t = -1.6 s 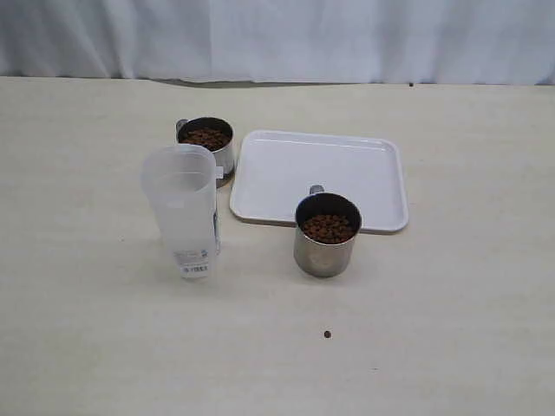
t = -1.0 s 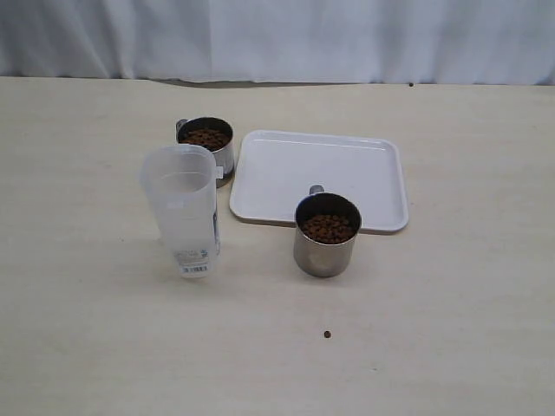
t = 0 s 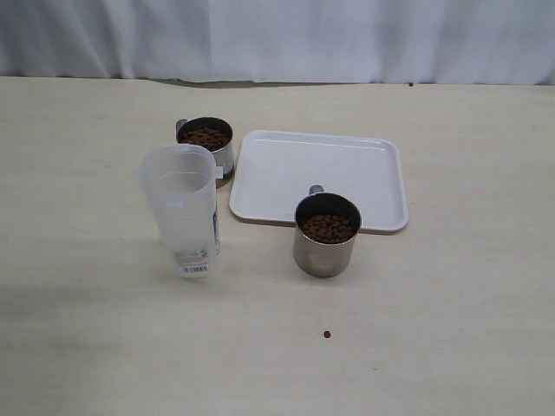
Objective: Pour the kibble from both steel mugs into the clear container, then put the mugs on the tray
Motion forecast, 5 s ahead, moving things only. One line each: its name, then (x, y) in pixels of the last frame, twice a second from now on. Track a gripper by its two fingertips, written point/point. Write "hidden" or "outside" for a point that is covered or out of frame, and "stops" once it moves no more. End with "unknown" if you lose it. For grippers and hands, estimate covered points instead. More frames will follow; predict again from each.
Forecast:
steel mug: (206, 152) (206, 152) (206, 152) (206, 152) (206, 152) (206, 152) (206, 152) (207, 151) (207, 147) (208, 142) (199, 137)
robot's left gripper: outside (15, 100)/(15, 100) (93, 156)/(93, 156) (149, 146)/(160, 169) (170, 142)/(187, 170) (175, 140)/(193, 169) (185, 141)/(204, 169) (196, 133)/(215, 162) (203, 134)/(220, 162) (206, 125)/(224, 150) (213, 125)/(231, 148)

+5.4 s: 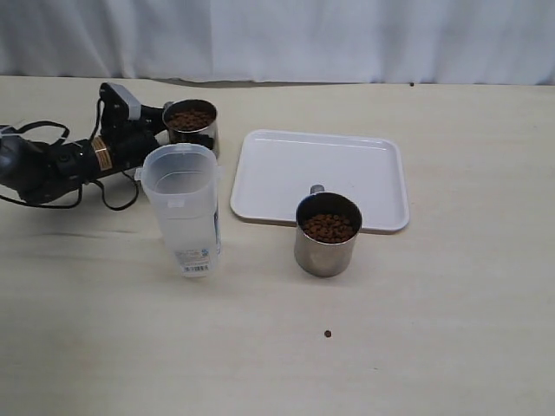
steel mug: (192, 133) (146, 107) (101, 81) (55, 55) (40, 133) (47, 114) (47, 100) (42, 89) (53, 101) (72, 106) (91, 112)
robot's left gripper: (191, 117)/(212, 138) (136, 56)/(158, 74) outside/(121, 18) (51, 28)/(90, 61) (23, 102)/(71, 139) (57, 116)/(103, 163) (28, 74)/(78, 125) (11, 35)/(61, 93) (41, 63)/(81, 118) (62, 72)/(99, 129) (82, 69)/(116, 128)

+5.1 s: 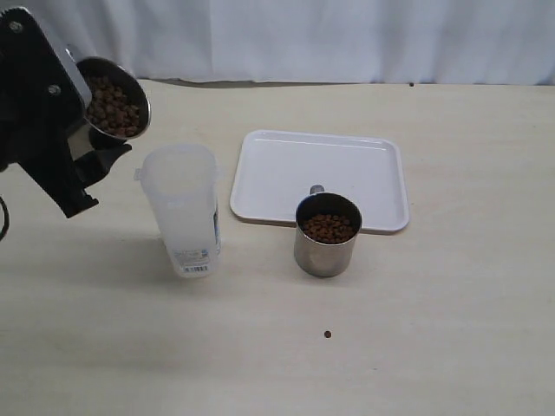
steel mug: (94, 113) (97, 115) (102, 118) (110, 122) (110, 115) (111, 112) (116, 110) (117, 103) (114, 105) (121, 105) (121, 105)
robot's left gripper: (89, 77)/(120, 135) (96, 81)/(124, 138) (104, 83)/(127, 142) (116, 85)/(135, 146) (115, 75)/(134, 137) (118, 75)/(133, 137) (126, 73)/(136, 136) (125, 66)/(136, 129) (122, 69)/(135, 132) (131, 73)/(143, 137) (131, 73)/(140, 136)

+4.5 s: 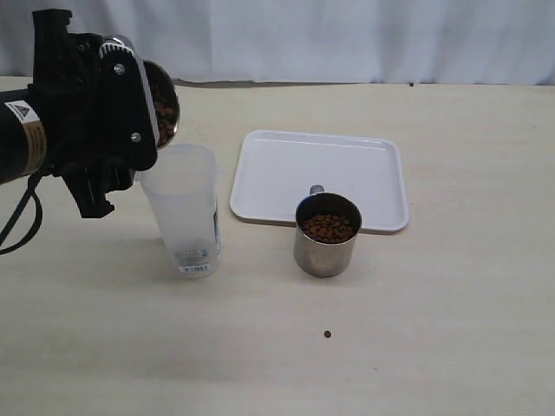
steel mug: (121, 105) (121, 105) (122, 105) (124, 100) (127, 94) (127, 94) (129, 92) (130, 88) (131, 86) (133, 84) (135, 83)
robot's left gripper: (129, 73)/(142, 136) (131, 72)/(139, 136) (133, 72)/(136, 135) (137, 66)/(136, 129) (141, 61)/(136, 123) (142, 61)/(135, 122) (144, 62)/(133, 121) (146, 61)/(132, 119) (149, 58)/(131, 115) (151, 59)/(129, 114) (153, 61)/(127, 112)

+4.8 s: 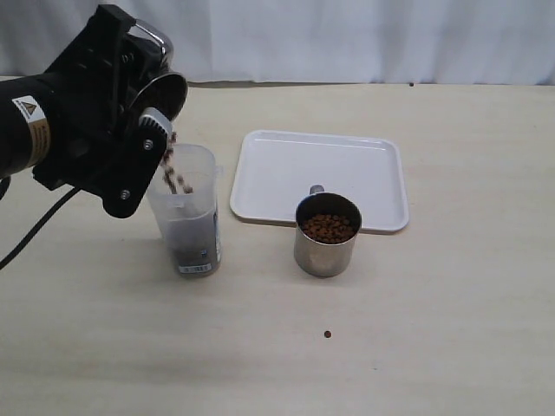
steel mug: (134, 83) (136, 83) (138, 82) (142, 80) (145, 75) (148, 71) (167, 73) (179, 73) (168, 72) (124, 76) (43, 110)
robot's left gripper: (152, 60)/(128, 113) (158, 65)/(131, 115) (161, 67)/(131, 114) (167, 71)/(133, 114) (176, 69)/(137, 108) (180, 62)/(139, 97) (215, 78)/(166, 98) (220, 78)/(167, 91) (218, 77)/(164, 89) (132, 40)/(142, 108) (32, 84)/(79, 113)

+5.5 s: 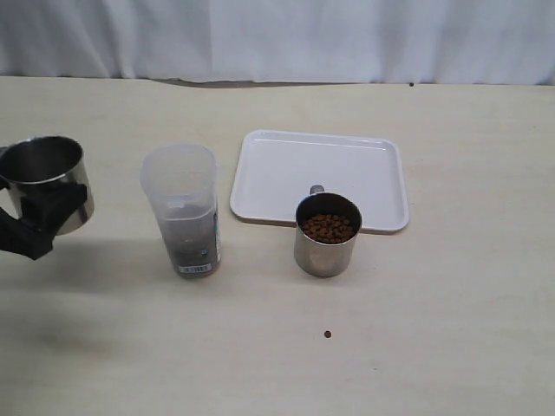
steel mug: (47, 186) (71, 213) (93, 231) (105, 233) stops
robot's left gripper: (35, 162)/(77, 184) (79, 209)/(111, 233) (81, 207)/(115, 233) (87, 209)/(120, 239) (76, 164)/(112, 198) (43, 103)/(86, 139) (2, 48)/(2, 48) outside stops

